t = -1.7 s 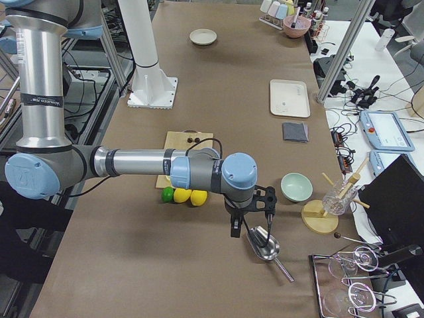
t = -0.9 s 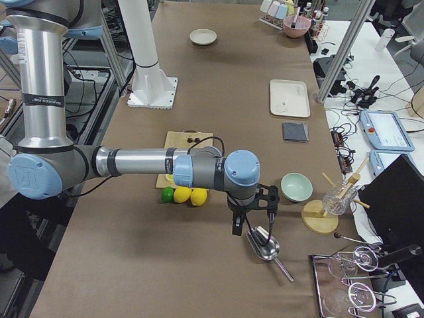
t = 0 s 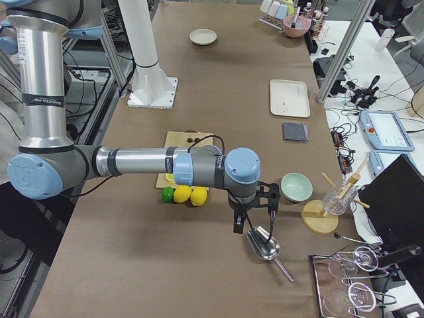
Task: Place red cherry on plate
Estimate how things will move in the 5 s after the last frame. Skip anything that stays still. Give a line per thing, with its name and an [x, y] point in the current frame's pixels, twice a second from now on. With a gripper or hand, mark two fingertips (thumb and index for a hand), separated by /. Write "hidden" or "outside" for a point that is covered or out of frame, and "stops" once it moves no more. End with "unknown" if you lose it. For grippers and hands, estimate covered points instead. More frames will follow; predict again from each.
robot's left gripper: outside outside outside outside outside outside/[233, 2] [223, 11]/[221, 14] [215, 20]/[213, 23] [212, 24]/[209, 27] [210, 27]/[207, 30] [209, 30]/[208, 31]

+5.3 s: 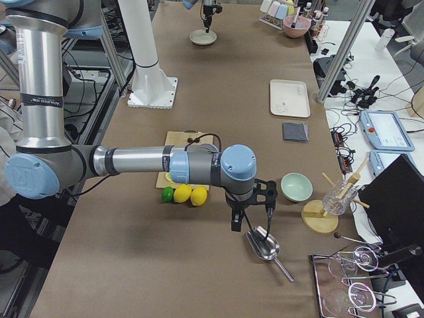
cream round plate: [203, 37] [209, 38] [228, 42] [242, 58] [238, 78] [230, 86] [225, 92] stops
robot's left gripper: [209, 31]/[208, 31] [211, 31]/[211, 31] [232, 34]/[232, 34] [245, 49]/[245, 49] [235, 72]/[235, 72] [225, 82]/[225, 82] [225, 82]/[225, 83] [237, 70]/[238, 74] [247, 58]/[247, 64] [249, 48]/[248, 54] [249, 44]/[247, 50]
robot's right gripper: [240, 201]/[238, 226] [241, 200]/[238, 225] [241, 200]/[238, 225] [240, 200]/[238, 225] [240, 201]/[238, 226] [240, 201]/[237, 226] [242, 195]/[240, 220] [244, 155]/[241, 175] [235, 132]/[231, 150] [214, 125]/[212, 139] [198, 127]/[197, 141]

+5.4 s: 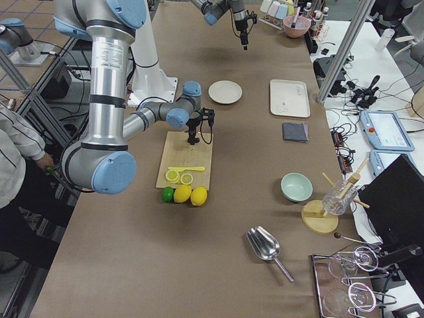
pair of dark red cherries: [193, 140] [196, 138] [198, 136] [202, 131] [216, 114] [227, 99] [225, 93] [223, 92] stops
human hand: [54, 164]/[51, 170] [48, 169]/[45, 176] [42, 175]/[39, 181] [37, 179]/[33, 186] [33, 180]/[31, 188] [31, 181]/[29, 189] [34, 179]/[31, 186] [37, 173]/[35, 180] [41, 166]/[39, 173] [44, 164]/[41, 171] [46, 165]/[43, 172]
robot's left gripper: [248, 43]/[247, 49] [248, 43]/[247, 49] [248, 43]/[247, 49] [248, 43]/[247, 49] [248, 43]/[247, 48] [247, 41]/[246, 47] [246, 40]/[245, 46] [245, 39]/[245, 45] [245, 39]/[244, 45] [245, 35]/[243, 41] [246, 22]/[243, 28]
robot's right gripper: [194, 132]/[193, 145] [192, 136]/[191, 143] [193, 139]/[193, 139] [200, 131]/[200, 131] [216, 111]/[216, 111] [226, 97]/[226, 98] [224, 90]/[224, 90] [222, 91]/[222, 92] [222, 85]/[221, 94] [237, 81]/[236, 93] [262, 114]/[265, 128]

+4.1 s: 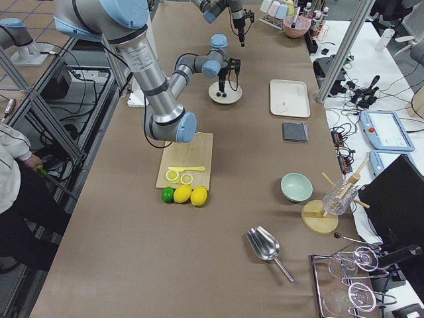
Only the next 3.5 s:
human hand: [42, 164]/[40, 171] [44, 165]/[42, 172] [47, 165]/[44, 172] [48, 166]/[46, 173] outside outside outside [26, 147]/[25, 153]
robot's left gripper: [245, 39]/[244, 45] [245, 32]/[243, 38] [247, 18]/[243, 24] [246, 9]/[243, 15] outside/[242, 2] outside stops
robot's right gripper: [224, 81]/[223, 93] [245, 86]/[244, 99] [265, 128]/[268, 143] [255, 177]/[260, 197] [241, 209]/[244, 233] [229, 222]/[231, 247] [229, 222]/[230, 248] [239, 215]/[241, 240]

